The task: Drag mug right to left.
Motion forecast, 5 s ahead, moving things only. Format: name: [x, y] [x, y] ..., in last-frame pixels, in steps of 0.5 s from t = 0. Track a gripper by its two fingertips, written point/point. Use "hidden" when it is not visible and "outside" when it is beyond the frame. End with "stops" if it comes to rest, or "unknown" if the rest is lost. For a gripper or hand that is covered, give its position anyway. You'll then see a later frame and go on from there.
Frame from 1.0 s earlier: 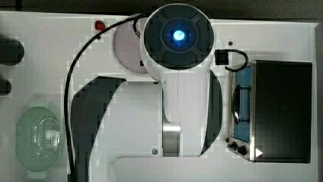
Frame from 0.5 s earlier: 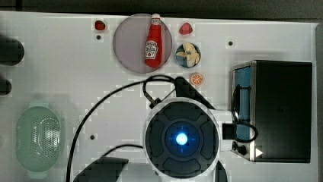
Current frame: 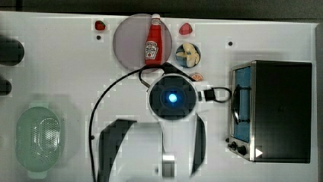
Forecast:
green mug: hidden [181, 117] [181, 117] [179, 116] [175, 116] [159, 115] [144, 116] [128, 116] [115, 113] [103, 112] [92, 112]
gripper: [184, 112]/[160, 96] [176, 124]/[154, 118] [175, 119]/[156, 116] [171, 118]/[164, 117] [162, 115]/[155, 114] [146, 115]/[139, 115] [132, 117]/[125, 117] [115, 110]/[108, 110] [101, 110]/[94, 110] [89, 113]/[82, 113] [77, 107]/[69, 107]

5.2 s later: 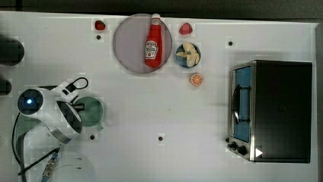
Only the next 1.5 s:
gripper: [77, 108]/[68, 109] [83, 106]/[62, 106] [120, 87]/[85, 75] [235, 118]/[207, 88]

